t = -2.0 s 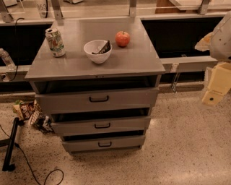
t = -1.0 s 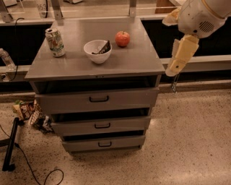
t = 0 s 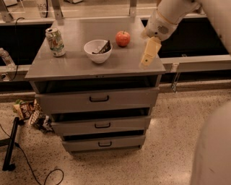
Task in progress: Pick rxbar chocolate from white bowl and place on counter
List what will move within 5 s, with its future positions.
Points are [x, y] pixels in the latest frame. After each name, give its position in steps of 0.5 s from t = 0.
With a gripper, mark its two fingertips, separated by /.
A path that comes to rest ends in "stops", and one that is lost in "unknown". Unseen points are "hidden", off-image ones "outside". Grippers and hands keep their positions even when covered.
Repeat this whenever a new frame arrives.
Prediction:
robot gripper with yellow fingers: [143, 67]/[142, 36] [127, 60]/[128, 34] [117, 55]/[121, 35] [111, 50]/[116, 35] [104, 46]/[108, 35] [98, 46]/[102, 36] [97, 48]/[101, 39] [98, 49]/[102, 40] [97, 50]/[101, 43] [95, 53]/[99, 46] [95, 54]/[99, 48]

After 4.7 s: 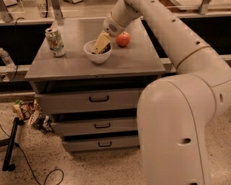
robot gripper with yellow fingers: [95, 54]/[99, 47] [96, 54]/[99, 48] [98, 53]/[101, 47] [98, 54]/[101, 48] [98, 54]/[100, 48] [99, 56]/[101, 49] [99, 57]/[101, 50] [97, 57]/[99, 50] [96, 55]/[98, 50] [96, 55]/[99, 50] [98, 53]/[100, 49]

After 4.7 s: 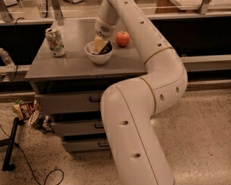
black rxbar chocolate bar: [104, 50] [104, 50] [105, 49] [105, 49] [106, 49] [107, 49] [108, 50] [109, 52] [109, 53] stops
white bowl: [99, 52] [99, 52] [101, 51] [102, 51] [102, 51] [103, 51] [105, 51] [108, 51] stops
robot gripper with yellow fingers: [96, 55]/[99, 50] [99, 53]/[101, 49] [99, 55]/[102, 48] [100, 55]/[102, 49] [100, 55]/[103, 49] [101, 55]/[104, 49] [105, 55]/[106, 50] [107, 57]/[108, 51] [107, 58]/[108, 52] [107, 59]/[109, 53] [108, 60]/[109, 55]

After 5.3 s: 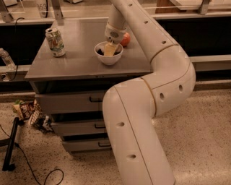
black rxbar chocolate bar: [109, 53] [106, 40] [105, 22] [125, 17] [135, 23] [140, 35] [139, 48] [130, 50] [122, 53] [121, 54] [120, 54]
white bowl: [109, 53] [109, 53] [109, 53] [109, 53] [109, 53] [109, 53] [109, 53] [104, 52] [100, 52] [98, 52] [95, 52]
robot gripper with yellow fingers: [108, 60]/[109, 56] [103, 47]/[105, 44] [103, 29]/[104, 25] [121, 25]/[123, 22] [131, 31]/[132, 27] [136, 42]/[137, 38] [134, 54]/[135, 50] [126, 56]/[127, 52] [117, 58]/[118, 54] [118, 57]/[121, 49] [119, 56]/[123, 44]

